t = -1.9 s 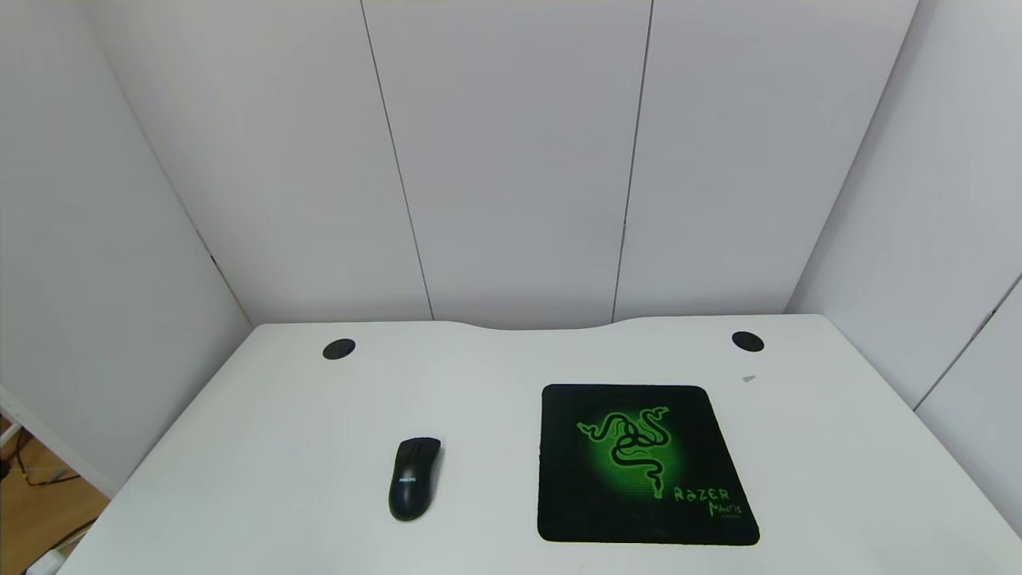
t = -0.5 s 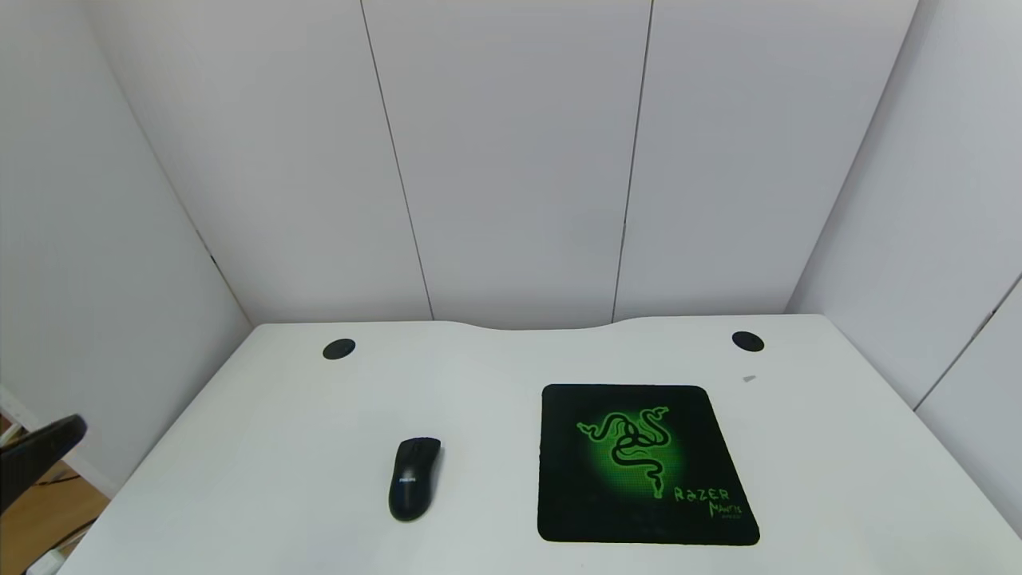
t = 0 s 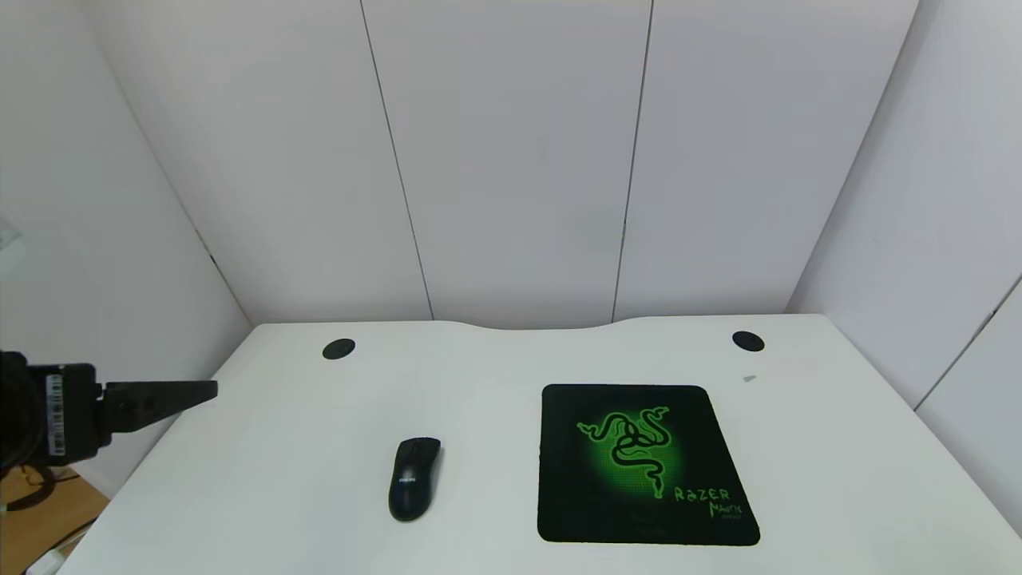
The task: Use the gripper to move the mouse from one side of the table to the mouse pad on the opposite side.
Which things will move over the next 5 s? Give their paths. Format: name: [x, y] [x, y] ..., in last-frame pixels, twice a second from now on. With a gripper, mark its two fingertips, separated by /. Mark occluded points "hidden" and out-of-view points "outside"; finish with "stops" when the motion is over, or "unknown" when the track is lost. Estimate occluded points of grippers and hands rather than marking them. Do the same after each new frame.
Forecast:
robot's left gripper: [88, 384]/[205, 378] [171, 394]/[276, 384] [245, 396]/[342, 382] [279, 409]/[370, 398] [327, 426]/[409, 418] [352, 438]/[427, 431] [365, 455]/[436, 446] [372, 469]/[435, 462] [387, 468]/[422, 464] [387, 467]/[422, 464] [373, 460]/[411, 456]

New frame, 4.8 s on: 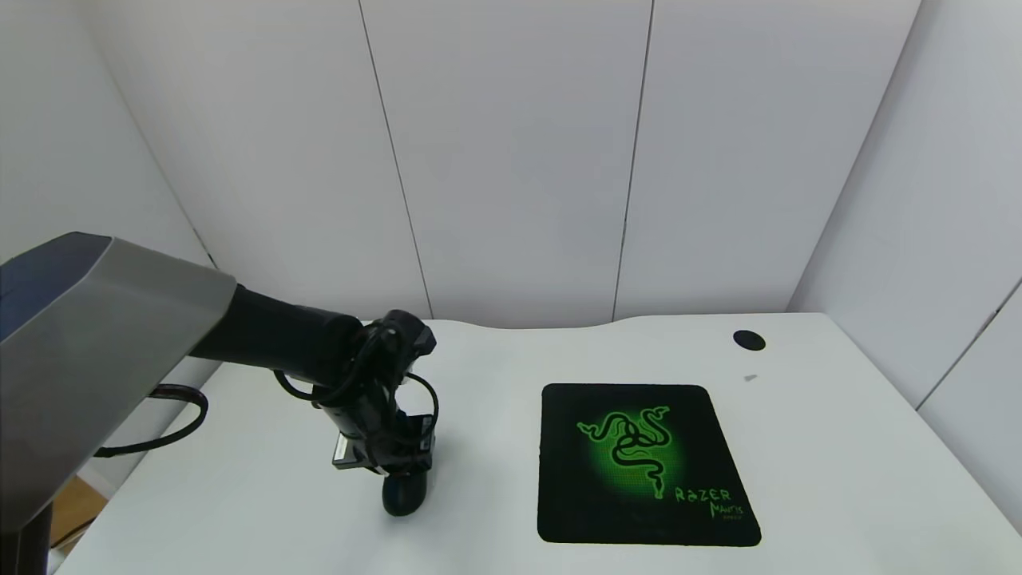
black computer mouse: [409, 473] [410, 452] [446, 439] [484, 426] [519, 436] [553, 448] [562, 460] [567, 467] stops
robot's left gripper: [381, 463]/[417, 460] [381, 441]/[419, 436] [420, 420]/[458, 412] [459, 415]/[497, 407] [506, 424]/[543, 418] [534, 438]/[569, 432] [548, 455]/[581, 449] [549, 457]/[583, 451] [549, 457]/[583, 452] [544, 459]/[588, 453] [538, 459]/[597, 451]

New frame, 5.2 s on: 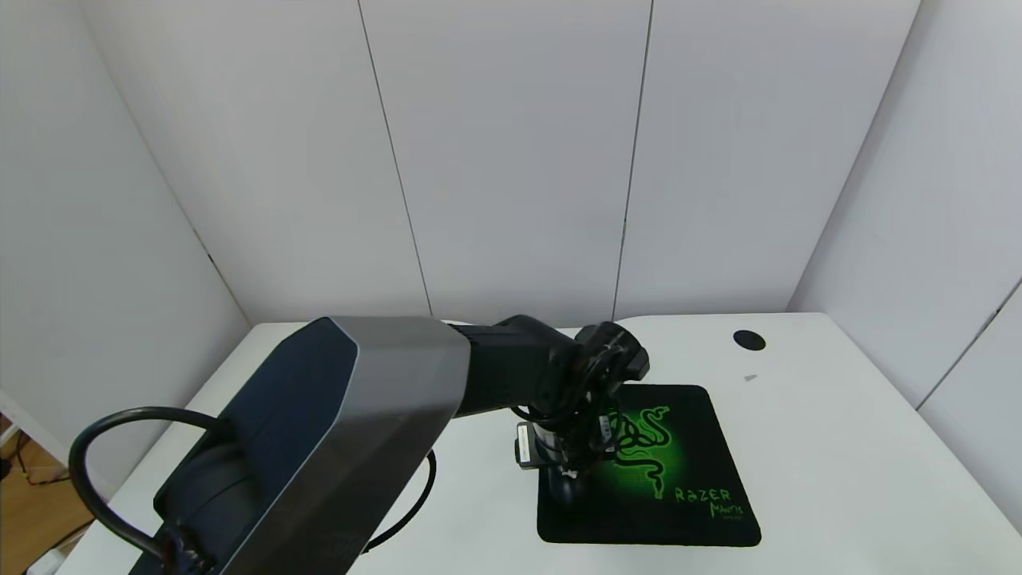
robot's left gripper: [532, 452]/[595, 444] [505, 416]/[571, 404] [404, 353]/[472, 331] [403, 350]/[471, 329] [403, 350]/[470, 328] [64, 327]/[166, 298] outside/[79, 354] outside/[58, 386] outside outside outside

